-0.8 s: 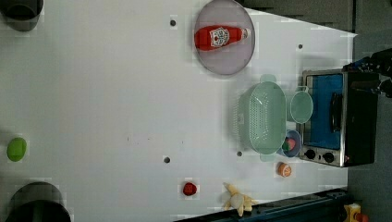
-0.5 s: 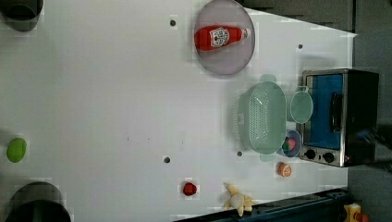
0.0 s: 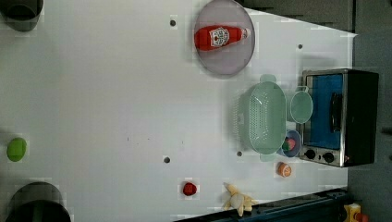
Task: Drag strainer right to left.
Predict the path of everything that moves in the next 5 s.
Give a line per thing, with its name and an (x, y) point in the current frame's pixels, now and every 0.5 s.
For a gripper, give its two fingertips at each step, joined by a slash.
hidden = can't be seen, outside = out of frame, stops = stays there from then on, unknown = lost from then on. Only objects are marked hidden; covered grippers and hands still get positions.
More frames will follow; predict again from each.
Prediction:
green oval strainer: (263, 118) (263, 118) (263, 118) (263, 118) (260, 118) (246, 121) (231, 124) (213, 125) (193, 127) (178, 124) (154, 123)
black robot gripper: outside (287, 116)/(296, 140) (256, 111)/(262, 135) (253, 109)/(257, 134) (248, 108)/(249, 134) (232, 109)/(233, 137) (216, 111)/(216, 140) (194, 111)/(194, 142) (171, 114)/(172, 146) (153, 107)/(153, 141) (124, 110)/(127, 144)

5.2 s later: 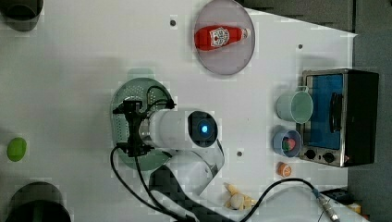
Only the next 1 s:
black robot gripper: (113, 112)/(116, 145) (165, 108)/(170, 141) (262, 81)/(269, 117)

